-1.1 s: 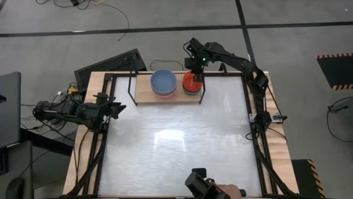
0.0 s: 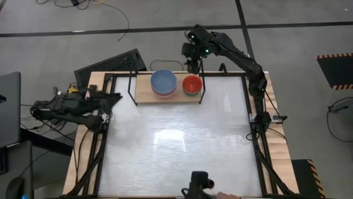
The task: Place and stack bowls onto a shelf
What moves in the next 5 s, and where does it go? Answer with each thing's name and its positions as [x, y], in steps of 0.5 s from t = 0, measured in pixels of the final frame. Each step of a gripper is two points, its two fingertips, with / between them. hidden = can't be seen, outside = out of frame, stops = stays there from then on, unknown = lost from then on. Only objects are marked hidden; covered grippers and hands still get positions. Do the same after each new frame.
left gripper: [123, 97]/[120, 93] [117, 97]/[116, 92] [112, 97]/[112, 90] [108, 98]/[110, 90] [108, 104]/[110, 96] [116, 114]/[119, 106] [133, 122]/[134, 113] [138, 124]/[138, 116] [127, 138]/[132, 131] [114, 156]/[124, 150] [117, 154]/[127, 147]
right gripper: [192, 74]/[197, 73] [215, 71]/[218, 67] [238, 68]/[239, 60] [224, 80]/[225, 74] [227, 90]/[228, 84] [231, 93]/[233, 87] [226, 97]/[228, 92] stops

